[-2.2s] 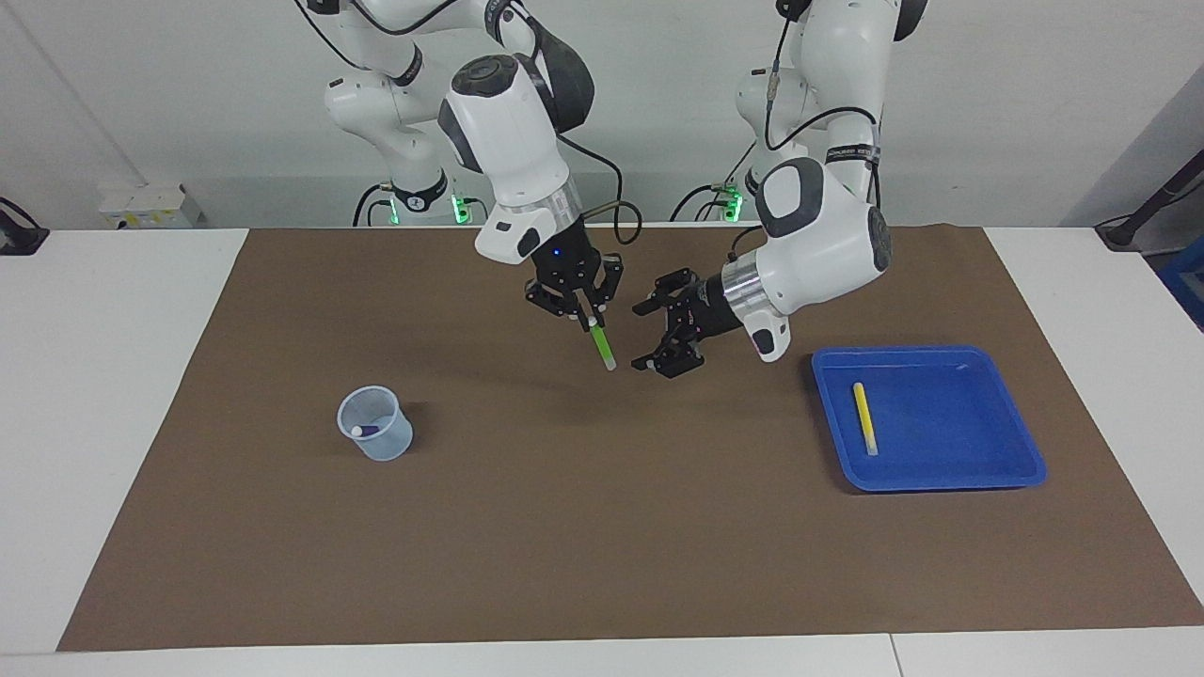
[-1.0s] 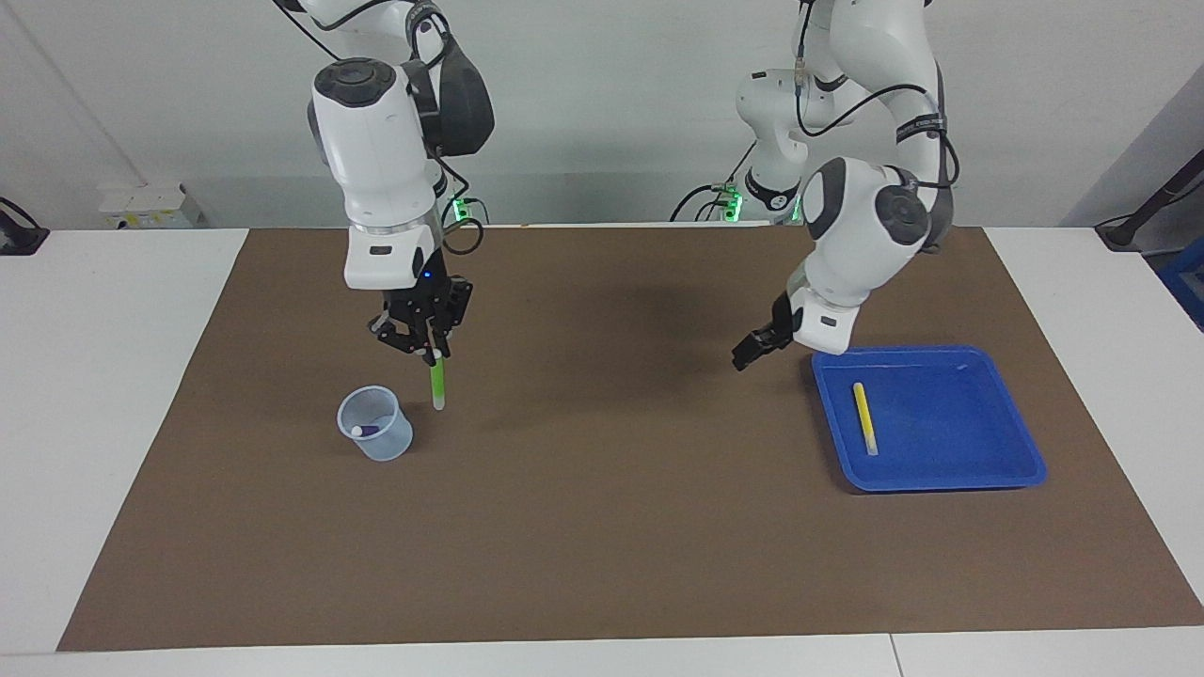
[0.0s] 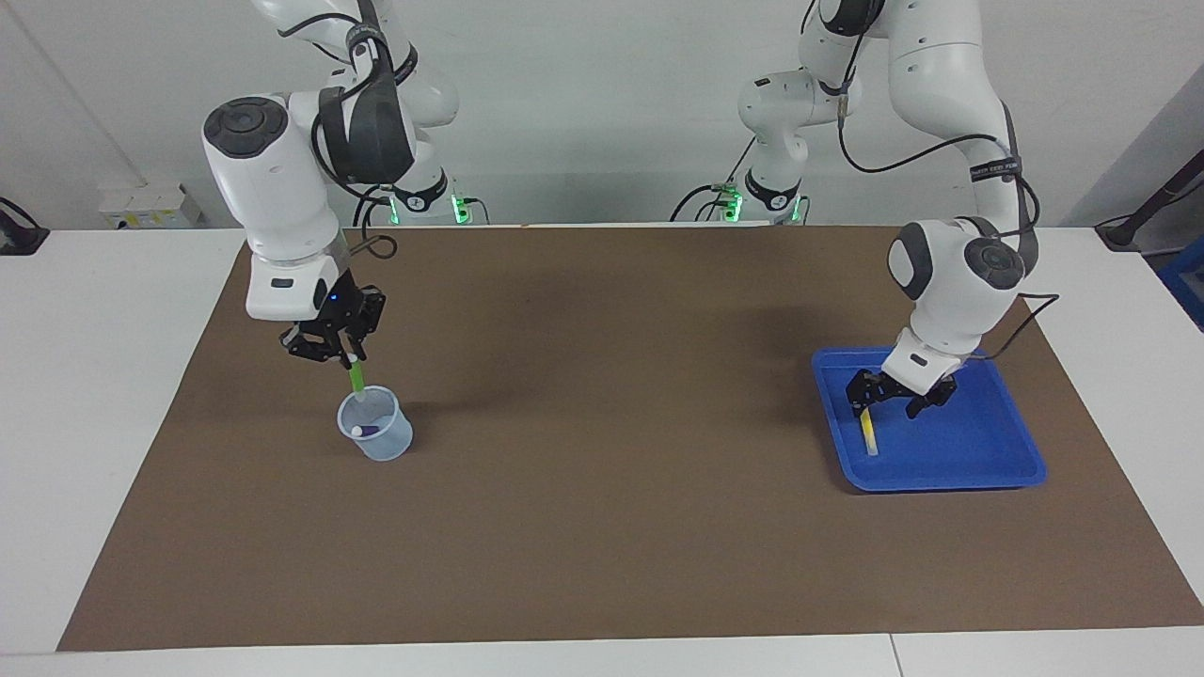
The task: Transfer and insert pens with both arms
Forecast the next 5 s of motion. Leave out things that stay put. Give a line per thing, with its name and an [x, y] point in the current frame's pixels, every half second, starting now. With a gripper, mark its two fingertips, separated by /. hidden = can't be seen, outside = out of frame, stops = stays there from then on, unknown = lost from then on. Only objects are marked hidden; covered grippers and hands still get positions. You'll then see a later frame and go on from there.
green pen: [357, 380] [361, 385] [366, 391] [370, 395] [388, 408] [391, 418] stops
yellow pen: [865, 418] [865, 418] [865, 418] [865, 418] [855, 399] [796, 368] [696, 349] [669, 350] [644, 351] [623, 348] [623, 348]
robot's left gripper: [858, 415]/[908, 415] [856, 426]/[899, 428] [853, 428]/[886, 430] [863, 432]/[873, 433] [861, 409]/[870, 408] [802, 382]/[808, 376] [703, 363]/[705, 355] [680, 365]/[680, 356] [650, 368]/[650, 359] [631, 363]/[631, 354] [631, 364]/[631, 355]
robot's right gripper: [348, 365]/[359, 358] [353, 369]/[364, 363] [359, 376]/[370, 370] [363, 381]/[373, 374] [344, 393]/[386, 368] [339, 395]/[394, 363] [374, 378]/[433, 346] [427, 358]/[485, 335] [527, 334]/[574, 325] [573, 335]/[614, 328] [578, 335]/[614, 330]

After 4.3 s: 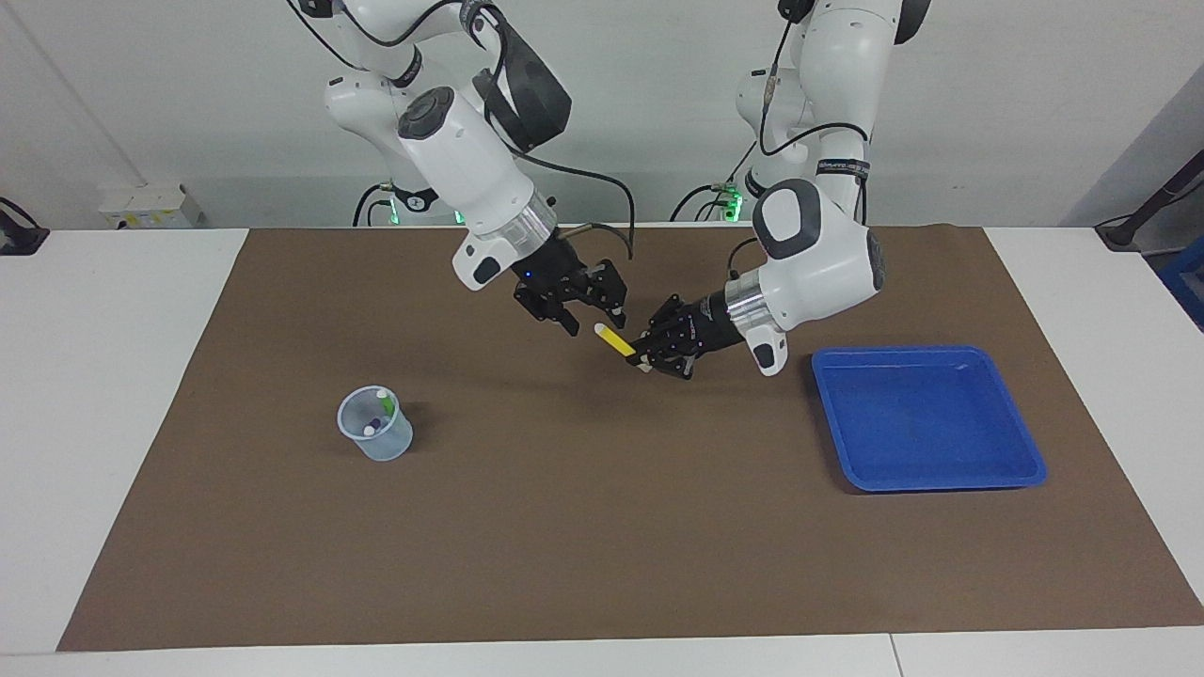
yellow pen: [623, 348] [623, 348] [623, 348] [623, 348] [623, 348] [622, 348] [599, 356] [558, 360] [501, 357] [442, 351] [389, 341]
robot's left gripper: [631, 363]/[631, 354] [631, 364]/[631, 355] [631, 364]/[631, 355] [631, 364]/[631, 355] [631, 364]/[630, 355] [630, 364]/[630, 355] [639, 378]/[637, 333] [664, 378]/[667, 333] [672, 381]/[675, 336] [697, 381]/[711, 342] [739, 365]/[783, 349]
robot's right gripper: [578, 331]/[621, 323] [576, 335]/[614, 329] [585, 335]/[618, 330] [594, 336]/[616, 333] [601, 335]/[613, 333] [604, 335]/[614, 333] [597, 338]/[608, 336] [547, 351]/[558, 348] [484, 351]/[495, 347] [435, 340]/[447, 335] [369, 326]/[381, 320]

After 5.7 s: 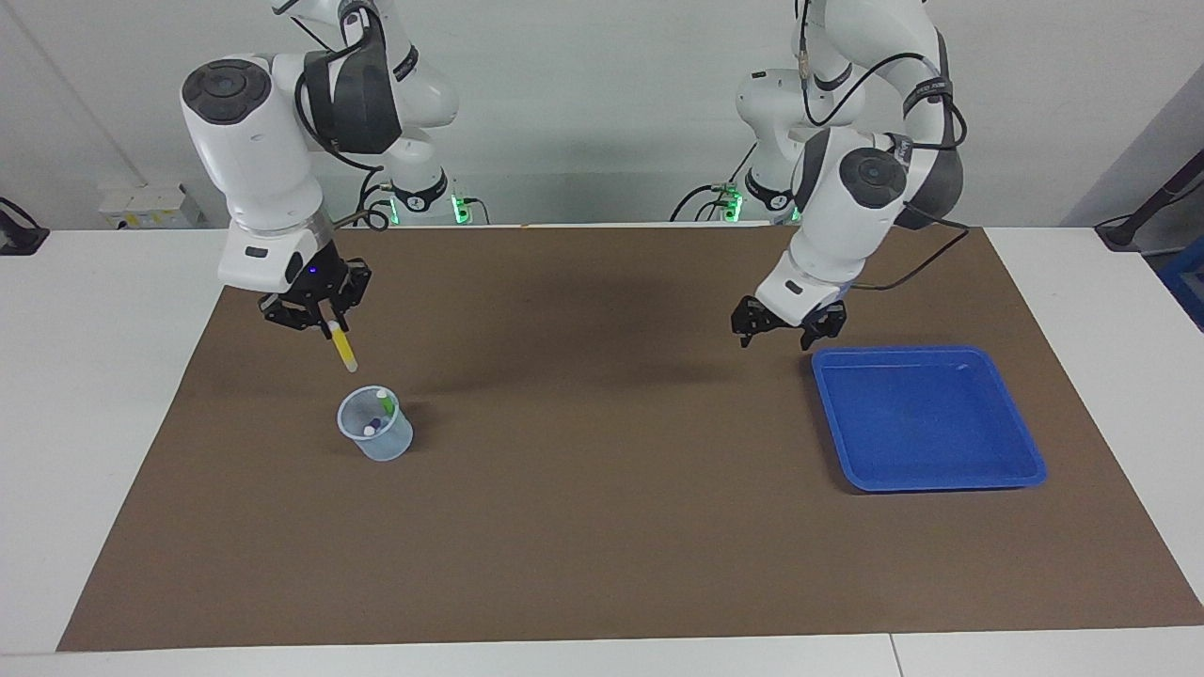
yellow pen: [340, 342] [351, 352] [355, 361] [358, 369] [359, 374] [358, 380] [361, 390] [363, 407] stops
robot's left gripper: [745, 344]/[800, 346] [753, 329]/[811, 348] [851, 327]/[913, 355] [886, 326]/[954, 343] [894, 283]/[965, 289] [895, 283]/[966, 288] [895, 283]/[966, 288] [895, 283]/[966, 288] [903, 270]/[975, 274] [906, 255]/[979, 259] [905, 254]/[977, 259]
robot's right gripper: [329, 334]/[341, 328] [340, 342]/[352, 337] [343, 348]/[354, 343] [346, 357]/[358, 351] [345, 361]/[357, 356] [346, 369]/[357, 363] [347, 372]/[358, 367] [328, 380]/[375, 357] [322, 380]/[380, 352] [318, 375]/[378, 347] [298, 357]/[363, 331]

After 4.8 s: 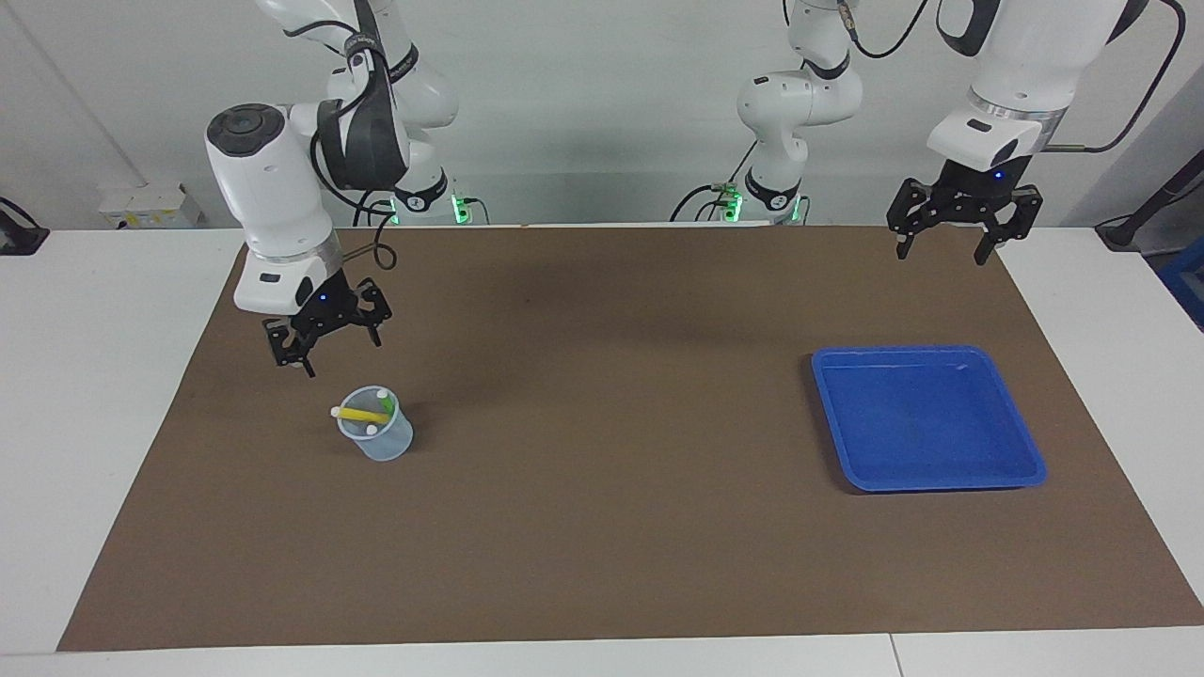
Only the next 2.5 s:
robot's right gripper: [314, 372]/[374, 344] [280, 326]/[350, 306] [256, 280]/[328, 275] [238, 272]/[310, 270] stops

